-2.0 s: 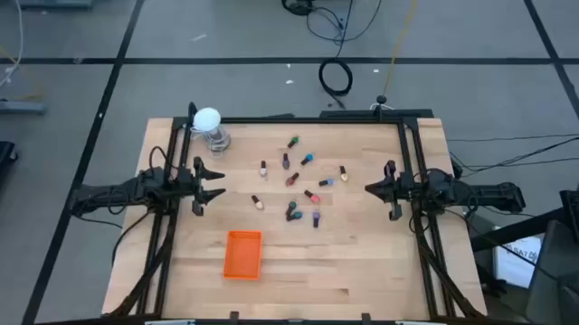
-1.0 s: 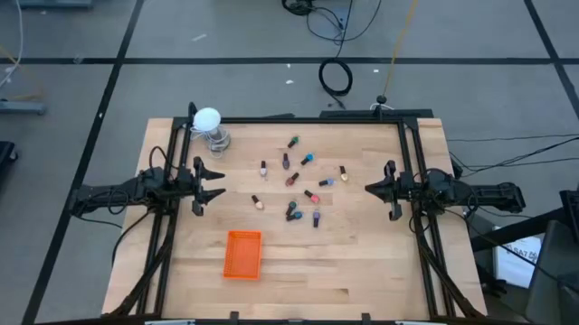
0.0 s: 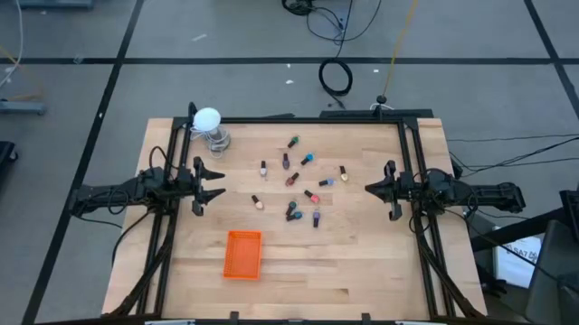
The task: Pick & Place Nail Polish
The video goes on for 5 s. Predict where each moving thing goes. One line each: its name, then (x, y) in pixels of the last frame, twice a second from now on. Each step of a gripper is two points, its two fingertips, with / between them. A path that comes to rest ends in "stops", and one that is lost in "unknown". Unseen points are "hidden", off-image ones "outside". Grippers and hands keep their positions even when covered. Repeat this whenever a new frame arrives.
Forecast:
robot's right gripper: (363, 191)/(363, 191) (363, 191)/(363, 191) (363, 191)/(363, 191) (363, 191)/(363, 191) (364, 174)/(364, 174) (362, 172)/(362, 172) (334, 172)/(343, 162) (338, 172)/(348, 167) (335, 173)/(346, 168) (337, 174)/(344, 170) (339, 172)/(341, 170)

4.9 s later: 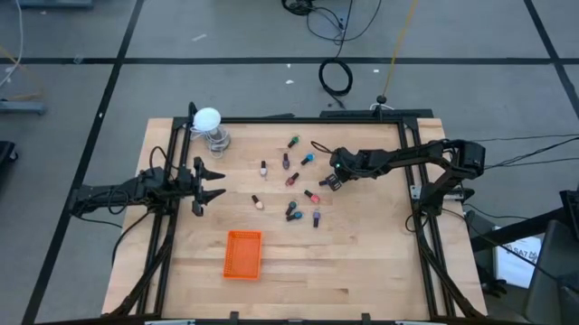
robot's left gripper: (227, 177)/(227, 190) (227, 176)/(227, 190) (226, 175)/(226, 188) (227, 178)/(225, 189) (245, 191)/(244, 205) (287, 195)/(287, 216) (297, 191)/(298, 212) (297, 198)/(297, 206) (295, 202)/(295, 209) (253, 240)/(252, 246) (246, 253)/(246, 259)
robot's right gripper: (340, 173)/(342, 171) (327, 162)/(329, 160) (304, 199)/(304, 196) (297, 212)/(296, 209) (284, 204)/(283, 201) (280, 196)/(280, 193) (281, 206)/(280, 202) (281, 205)/(281, 202) (286, 209)/(284, 199) (310, 196)/(309, 184) (311, 195)/(311, 184)

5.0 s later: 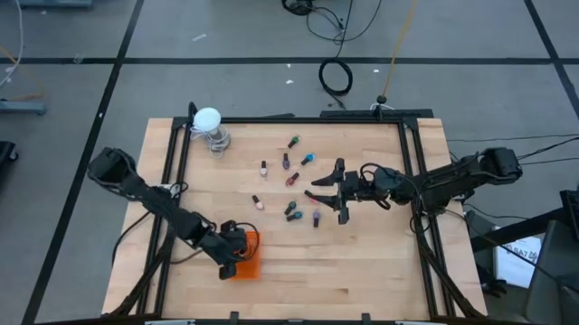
periwinkle blue nail polish bottle: hidden hidden (327, 182) (327, 182) (327, 182) (327, 182) (327, 182) hidden hidden (307, 183) (303, 188)
robot's left gripper: (246, 253)/(246, 259) (248, 246)/(249, 259) (258, 221)/(258, 237) (253, 190)/(257, 206) (257, 187)/(262, 203) (257, 188)/(262, 203) (258, 186)/(263, 202) (258, 186)/(263, 201) (257, 186)/(263, 201) (260, 185)/(266, 199) (285, 185)/(289, 200)
robot's right gripper: (311, 195)/(311, 184) (311, 195)/(310, 184) (313, 193)/(315, 183) (316, 219)/(317, 208) (317, 206)/(319, 195) (323, 186)/(324, 176) (320, 188)/(320, 178) (326, 188)/(326, 182) (325, 186)/(325, 183) (301, 185)/(301, 182) (295, 194)/(294, 191)

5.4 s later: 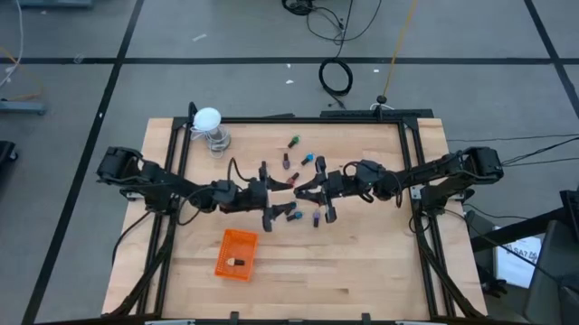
periwinkle blue nail polish bottle: (299, 192) (299, 192) (299, 192) (294, 193) (289, 194) (286, 194) hidden hidden (226, 273) hidden hidden
robot's left gripper: (295, 186)/(297, 203) (309, 188)/(311, 205) (309, 184)/(312, 201) (310, 190)/(311, 196) (308, 189)/(309, 195) (275, 187)/(276, 193) (250, 215)/(251, 220) (245, 277)/(240, 283) (237, 278)/(233, 285) (240, 257)/(239, 263) (237, 244)/(239, 254)
robot's right gripper: (295, 194)/(295, 191) (295, 194)/(295, 191) (295, 195)/(295, 191) (295, 194)/(295, 191) (298, 198)/(296, 187) (321, 188)/(321, 174) (325, 184)/(328, 172) stops

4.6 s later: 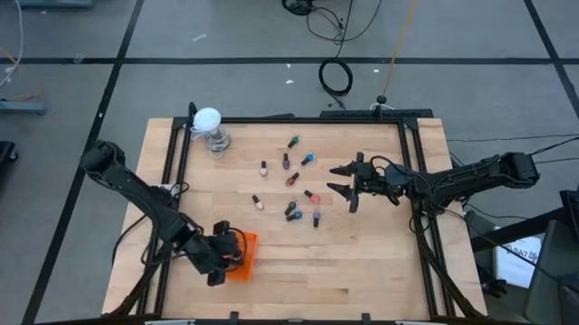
light purple nail polish bottle: (316, 219) (316, 219) (316, 219) hidden (318, 218) (318, 218) (318, 218) hidden (312, 197) stops
robot's left gripper: (240, 256)/(240, 263) (238, 243)/(239, 253) (245, 236)/(245, 246) (246, 191)/(249, 202) (251, 185)/(255, 195) (252, 184)/(256, 194) (252, 185)/(256, 194) (253, 187)/(256, 197) (256, 188)/(260, 198) (284, 190)/(291, 200) (302, 186)/(307, 194)
robot's right gripper: (326, 183)/(328, 171) (326, 183)/(328, 171) (323, 189)/(325, 177) (311, 219)/(313, 207) (316, 236)/(316, 224) (325, 226)/(327, 214) (320, 226)/(323, 215) (322, 222)/(324, 218) (318, 208)/(319, 205) (312, 193)/(312, 191) (310, 193)/(311, 190)

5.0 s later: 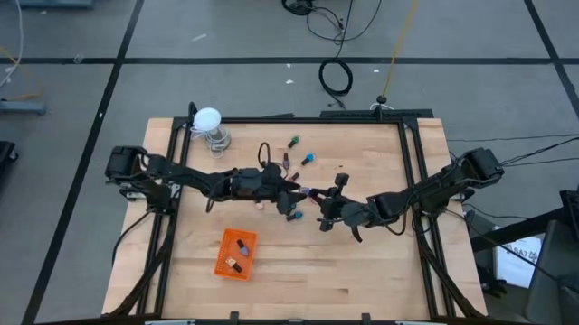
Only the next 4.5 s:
light purple nail polish bottle: (309, 193) (309, 193) (309, 193) (309, 193) hidden hidden (238, 281) hidden hidden (233, 252)
robot's left gripper: (302, 186)/(307, 194) (311, 191)/(316, 200) (313, 191)/(316, 199) (313, 192)/(314, 194) (304, 192)/(304, 195) (247, 279)/(243, 281) (248, 281)/(246, 284) (236, 254)/(236, 257) (235, 247)/(237, 254) (239, 241)/(240, 248)
robot's right gripper: (310, 193)/(311, 190) (310, 192)/(311, 189) (310, 193)/(311, 190) (310, 193)/(311, 190) (317, 205)/(322, 191) (331, 196)/(336, 184) stops

